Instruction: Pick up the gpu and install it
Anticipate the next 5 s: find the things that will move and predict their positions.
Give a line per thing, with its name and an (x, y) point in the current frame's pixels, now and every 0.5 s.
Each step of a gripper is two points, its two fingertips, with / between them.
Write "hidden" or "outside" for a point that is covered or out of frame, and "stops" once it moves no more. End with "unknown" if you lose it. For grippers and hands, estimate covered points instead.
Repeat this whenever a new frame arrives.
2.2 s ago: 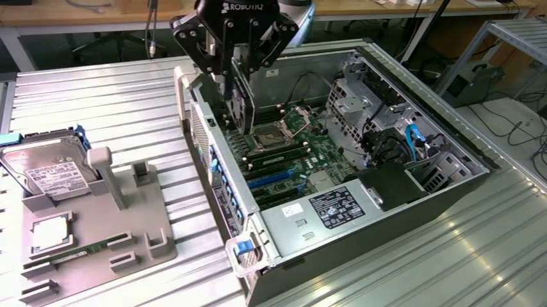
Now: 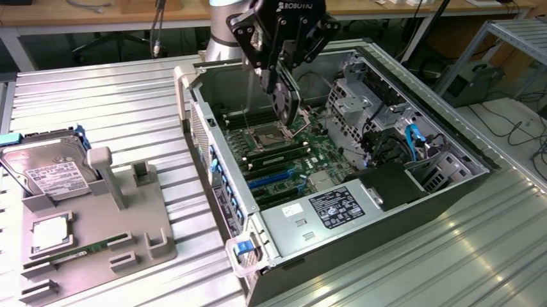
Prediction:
graphics card with black fan: (278, 88) (283, 87) (289, 86) (295, 85) (301, 84) (309, 83) (317, 82) (324, 80) (328, 79) stops
gripper: (281, 88)/(269, 90) (286, 87)/(274, 89) (292, 86)/(280, 88) (297, 85)/(286, 87) (303, 84)/(292, 86) (311, 83)/(300, 85) (320, 82)/(309, 84) (327, 81)/(317, 83) (334, 80)/(323, 82) stops

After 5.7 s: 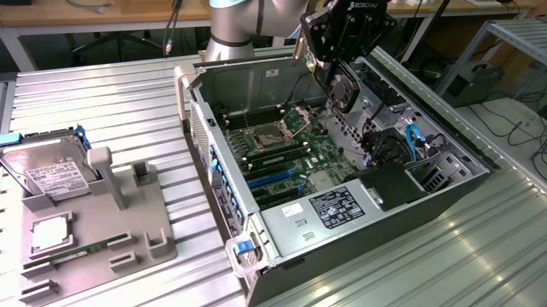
graphics card with black fan: (331, 78) (330, 78) (329, 77) (327, 76) (326, 76) (325, 75) (324, 74) (322, 73) stops

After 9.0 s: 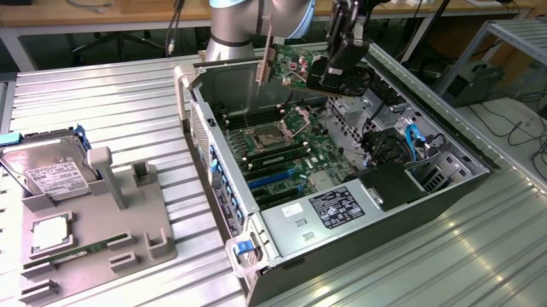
graphics card with black fan: (314, 70) (314, 71) (314, 71) (314, 72) (314, 73) (314, 74) (315, 76) (315, 77) (315, 79) (315, 81) (314, 83)

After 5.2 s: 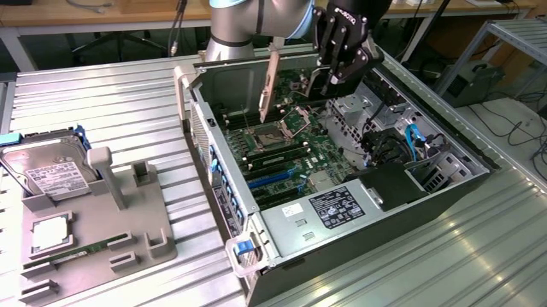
graphics card with black fan: (314, 84) (313, 88) (312, 90) (311, 92) (310, 94) (309, 96) (309, 97) (308, 98) (307, 100) stops
gripper: (322, 85)/(328, 93) (321, 87)/(327, 95) (320, 89)/(326, 97) (320, 91)/(326, 98) (319, 92)/(325, 100) (319, 94)/(324, 101) (318, 95)/(324, 102) (318, 96)/(324, 104) (317, 98)/(323, 105) stops

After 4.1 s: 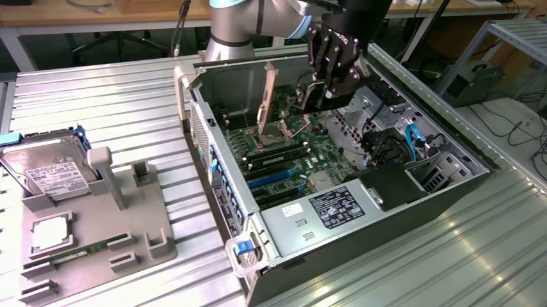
graphics card with black fan: (307, 100) (306, 101) (306, 102) (305, 104) (305, 105) (304, 107) (304, 108) (303, 109) stops
gripper: (317, 98)/(323, 106) (317, 100)/(322, 107) (316, 102)/(321, 109) (316, 103)/(321, 110) (315, 105)/(320, 112) (315, 106)/(320, 113) (314, 107)/(320, 114) (314, 108)/(319, 115) stops

